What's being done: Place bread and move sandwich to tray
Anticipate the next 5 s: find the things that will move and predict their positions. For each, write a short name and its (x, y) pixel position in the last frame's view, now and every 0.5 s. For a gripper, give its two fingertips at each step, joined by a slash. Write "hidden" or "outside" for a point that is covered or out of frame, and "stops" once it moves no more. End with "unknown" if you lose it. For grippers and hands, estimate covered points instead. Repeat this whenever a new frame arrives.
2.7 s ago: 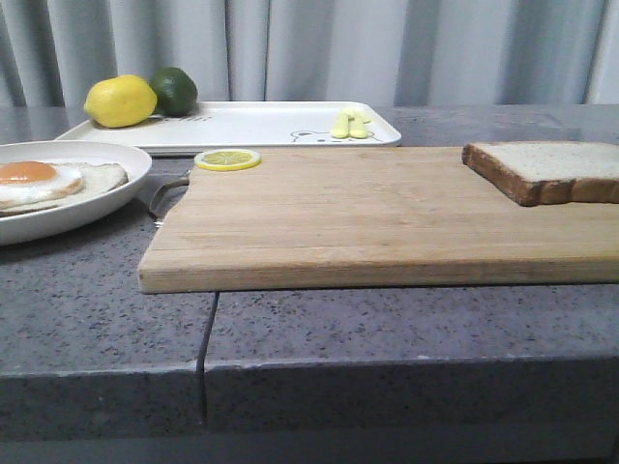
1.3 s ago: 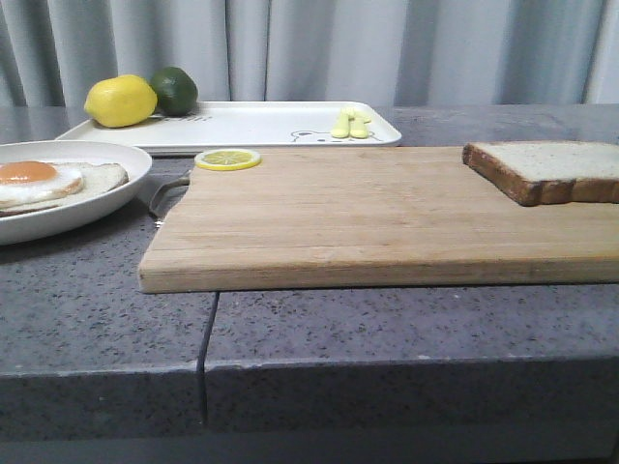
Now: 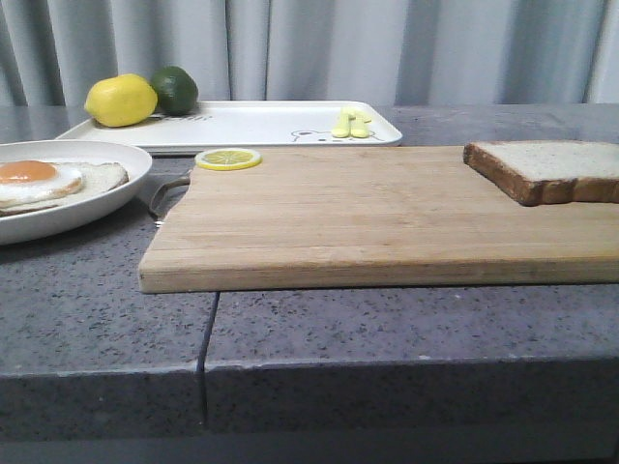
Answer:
bread slice with brown crust: (551, 171) (546, 171) (490, 143) (356, 74) (222, 5) (68, 64) (43, 109) (41, 133) (41, 146) stops
robot's right gripper: outside outside outside outside outside (140, 22)/(153, 38) (78, 82)/(92, 96) (85, 121)/(99, 134) (83, 111)/(120, 146) (103, 75)/(144, 108) outside

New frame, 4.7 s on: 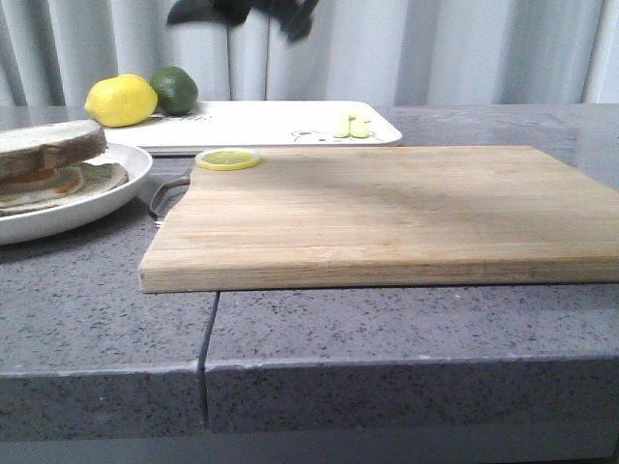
robot's right gripper: outside/(181, 13) outside outside outside stops

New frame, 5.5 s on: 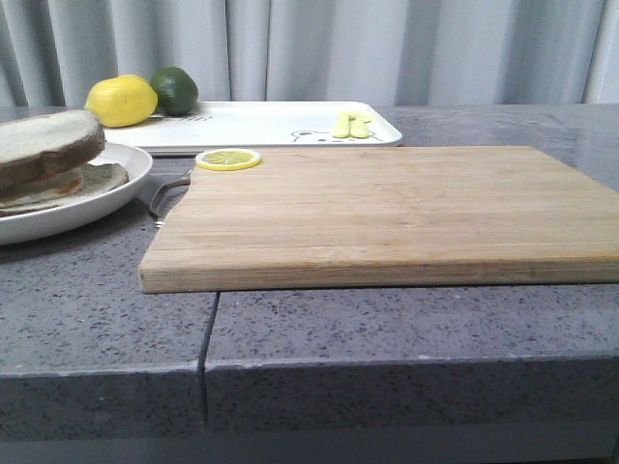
bread slice with brown crust: (39, 146) (40, 147) (41, 148) (36, 150) (42, 152) (56, 101) (82, 32) (141, 25) (207, 43) (219, 67) (216, 81)
round white plate: (46, 191) (46, 191) (46, 191) (43, 193) (49, 194) (64, 144) (93, 69) (151, 53) (216, 69) (226, 92) (222, 106)
fried egg: (29, 182) (29, 182) (29, 182) (25, 185) (31, 186) (51, 135) (90, 59) (153, 43) (218, 61) (227, 85) (224, 99)
pale bread slice: (48, 190) (48, 190) (48, 190) (45, 193) (52, 194) (69, 144) (102, 64) (161, 48) (222, 65) (231, 88) (227, 103)
robot's left gripper: outside outside outside outside outside outside (14, 20)/(16, 18) (113, 23)/(115, 21) (189, 47)/(191, 45) (204, 69)/(206, 68) (196, 76)/(197, 74)

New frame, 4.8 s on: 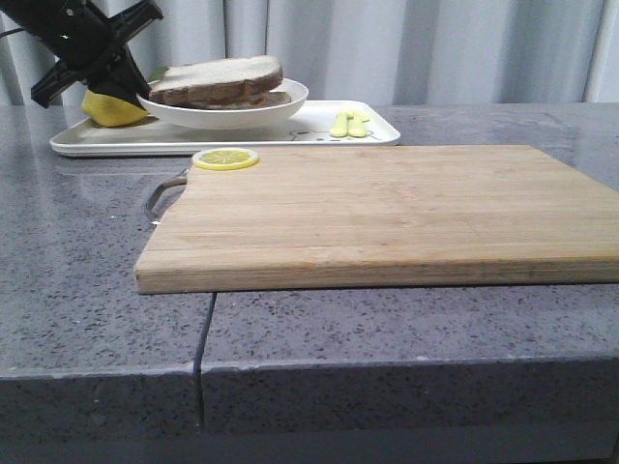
bread slice with brown crust: (217, 80) (216, 83) (216, 98) (215, 99) (219, 100) (222, 101) stops
round white plate: (222, 105) (221, 108) (221, 119) (221, 119) (222, 120) stops
fried egg: (224, 99) (223, 101) (223, 115) (221, 114) hidden hidden hidden hidden hidden hidden hidden
pale bread slice: (227, 102) (226, 105) (226, 119) (224, 117) (226, 118) (226, 119) hidden hidden hidden hidden hidden
robot's left gripper: (197, 75)/(198, 74) (194, 77)/(196, 76) (196, 97)/(198, 96) (199, 101)/(200, 99) (194, 93)/(209, 81) (146, 54)/(173, 44) outside outside outside outside outside

